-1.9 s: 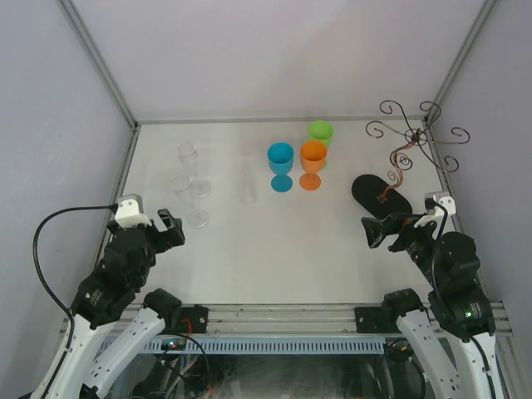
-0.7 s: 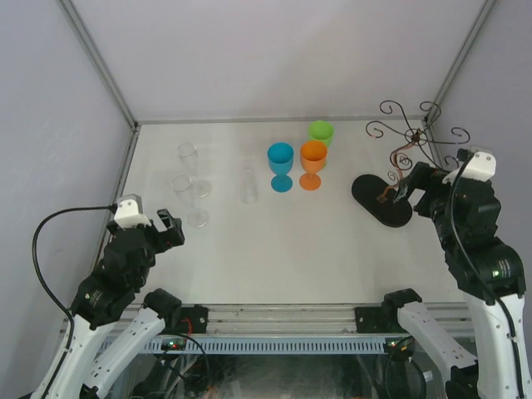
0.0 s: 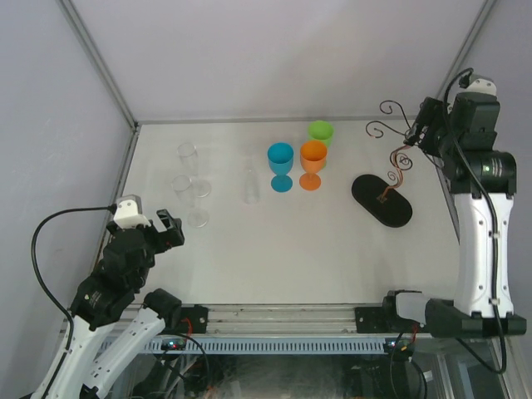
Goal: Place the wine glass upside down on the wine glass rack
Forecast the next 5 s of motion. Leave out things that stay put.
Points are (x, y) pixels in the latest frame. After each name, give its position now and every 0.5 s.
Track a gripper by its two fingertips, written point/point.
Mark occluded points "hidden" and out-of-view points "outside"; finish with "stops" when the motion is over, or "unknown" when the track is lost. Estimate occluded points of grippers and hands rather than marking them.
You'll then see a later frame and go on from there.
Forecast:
curly wire rack with black base: (398, 170) (398, 170) (398, 170) (399, 170) (397, 170) (395, 170) (396, 170) (396, 170) (384, 169) (373, 169) (373, 169)
robot's right gripper: (414, 132)/(444, 141) (404, 128)/(439, 137) (407, 126)/(441, 137) (401, 128)/(431, 138) (403, 132)/(421, 138) (394, 133)/(412, 137) (391, 131)/(419, 139) (399, 134)/(419, 140) (387, 135)/(405, 140) (369, 137)/(385, 141) (364, 143)/(380, 146)

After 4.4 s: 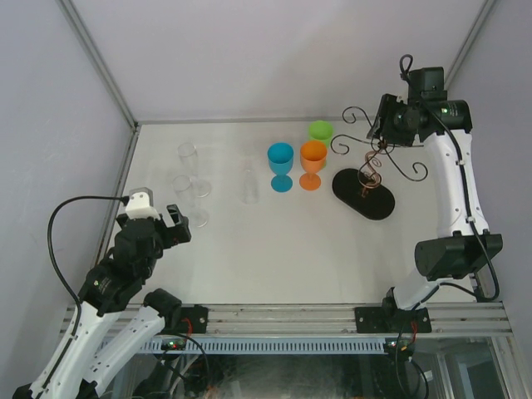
robot's left gripper: (154, 224)/(186, 218) (154, 224)/(185, 218) (149, 224)/(180, 218) (148, 224)/(180, 218) (144, 225)/(175, 217) stops
robot's right gripper: (370, 137)/(387, 141) (364, 142)/(380, 146) (369, 140)/(386, 144) (375, 128)/(398, 134) (394, 119)/(425, 126) (324, 150)/(353, 137) (264, 165)/(290, 151) (278, 133)/(305, 126) (257, 134)/(285, 126) (261, 143)/(289, 135) (263, 147)/(290, 140)

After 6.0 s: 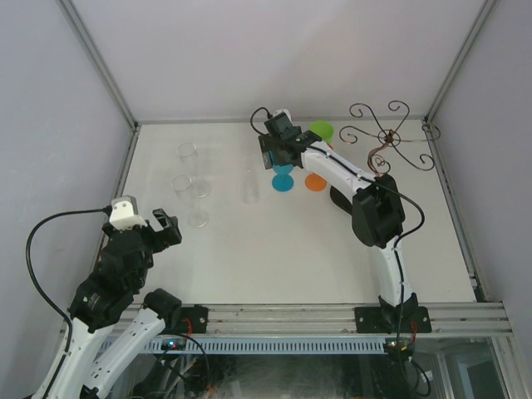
blue plastic wine glass: (283, 165) (271, 164) (267, 166) (270, 170) (272, 175) (274, 179) (276, 183) (279, 187) (281, 191) (283, 195) (286, 200)
robot's left gripper: (143, 226)/(174, 217) (140, 226)/(171, 217) (124, 222)/(156, 214) (118, 216)/(152, 214) (148, 200)/(179, 202) (211, 190)/(239, 199) (246, 195)/(267, 202) (255, 200)/(271, 204) (264, 201)/(266, 202) (262, 200)/(262, 200) (243, 203)/(243, 203)
robot's right gripper: (272, 163)/(294, 157) (261, 155)/(284, 148) (260, 176)/(284, 166) (258, 190)/(284, 180) (269, 193)/(295, 184) (283, 199)/(309, 192) (290, 195)/(313, 190) (292, 195)/(313, 189) (294, 197)/(313, 192) (291, 203)/(312, 197) (294, 209)/(319, 200)

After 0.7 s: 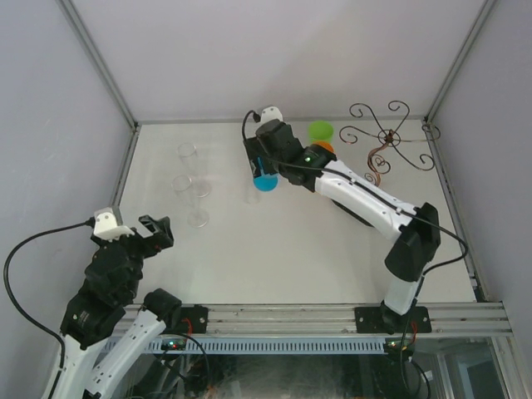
blue plastic wine glass: (266, 164) (268, 168) (271, 172) (273, 176) (275, 180) (277, 185) (280, 189) (282, 193) (284, 197) (287, 201) (289, 206)
robot's left gripper: (136, 227)/(166, 217) (121, 220)/(154, 213) (125, 210)/(158, 210) (171, 193)/(201, 198) (228, 192)/(254, 200) (253, 198)/(272, 203) (257, 200)/(268, 203) (265, 200)/(265, 200) (256, 200)/(256, 200) (233, 205)/(233, 205) (236, 205)/(236, 205)
robot's right gripper: (258, 163)/(281, 154) (252, 185)/(277, 174) (261, 192)/(287, 183) (275, 194)/(301, 186) (288, 200)/(313, 194) (291, 194)/(313, 189) (294, 195)/(313, 189) (294, 199)/(312, 194) (290, 206)/(313, 199) (298, 205)/(325, 193) (288, 212)/(308, 198)

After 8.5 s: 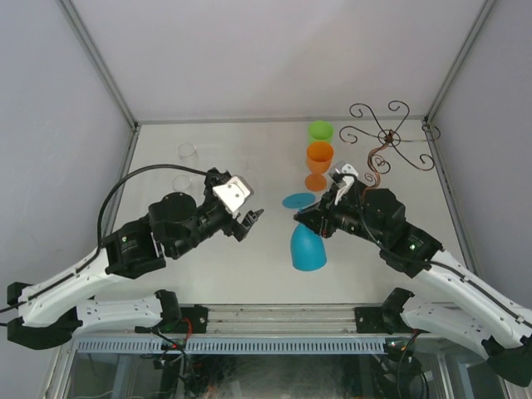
blue plastic wine glass: (305, 235) (310, 230) (315, 225) (319, 220) (324, 215) (329, 210) (334, 205) (339, 200) (343, 195) (348, 190) (353, 185)
robot's right gripper: (295, 215)/(297, 214) (318, 212)/(320, 210) (352, 207)/(354, 205) (376, 203)/(379, 202) (388, 187)/(391, 187) (395, 172)/(398, 172) (386, 168)/(389, 167) (380, 165)/(383, 164) (374, 164)/(377, 163) (367, 167)/(370, 165) (364, 170)/(368, 167)

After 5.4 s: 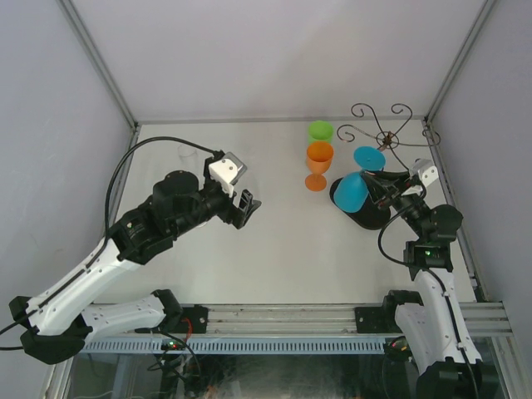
blue plastic wine glass: (357, 181) (359, 179) (361, 178) (364, 176) (366, 174) (369, 173) (371, 171) (368, 173) (368, 174) (367, 177) (369, 182)
robot's right gripper: (362, 171)/(366, 168) (362, 170)/(367, 167) (367, 173)/(374, 170) (373, 176)/(391, 170) (374, 171)/(394, 167) (373, 165)/(389, 160) (375, 161)/(379, 159) (372, 162)/(375, 161) (370, 164)/(373, 163) (368, 166)/(370, 165) (372, 173)/(374, 172)

